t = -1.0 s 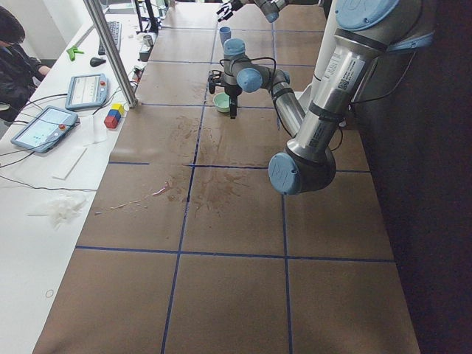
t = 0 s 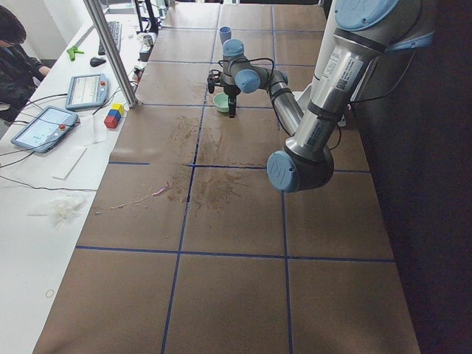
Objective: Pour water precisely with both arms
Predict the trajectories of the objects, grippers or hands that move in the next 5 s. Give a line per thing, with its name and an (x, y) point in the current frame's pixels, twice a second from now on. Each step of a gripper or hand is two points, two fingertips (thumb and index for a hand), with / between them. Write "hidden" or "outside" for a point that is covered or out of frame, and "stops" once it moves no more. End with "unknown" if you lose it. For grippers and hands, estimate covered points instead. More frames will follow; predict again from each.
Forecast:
light green bowl: (222, 103) (222, 103) (222, 103) (222, 103) (222, 102) (222, 101) (221, 100) (215, 112) (208, 125) hidden hidden
robot's left gripper: (232, 118)/(232, 104) (229, 116)/(229, 102) (226, 115)/(225, 102) (227, 115)/(225, 103) (229, 116)/(226, 105) (229, 111)/(229, 111) (227, 110)/(227, 109) (221, 112)/(221, 111) (214, 134)/(214, 133) (215, 175)/(215, 175) (221, 203)/(221, 202)
robot's right gripper: (222, 4)/outside outside outside stops

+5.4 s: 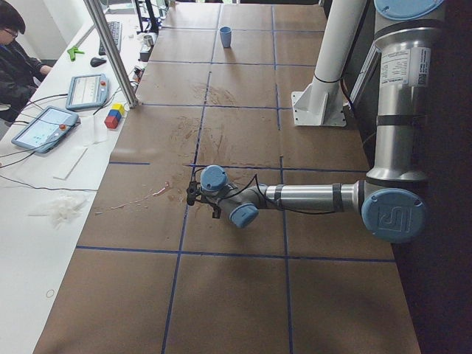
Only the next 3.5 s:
hand on the right: (49, 68)/(52, 70) (49, 68)/(51, 70) (49, 69)/(51, 71) (35, 80)/(36, 84) (20, 92)/(21, 98) (9, 100)/(10, 108) (9, 98)/(9, 104) (8, 96)/(9, 102)
hand on the left: outside outside (29, 86)/(34, 90) (20, 92)/(24, 97) (12, 99)/(15, 103) (5, 103)/(7, 108) (6, 100)/(8, 104) (6, 97)/(8, 102)
robot's left gripper: (220, 208)/(220, 208) (217, 209)/(217, 209) (215, 212)/(216, 206) (210, 216)/(214, 196) (198, 232)/(206, 210) (198, 250)/(205, 225) (202, 256)/(208, 231) (204, 260)/(210, 234)

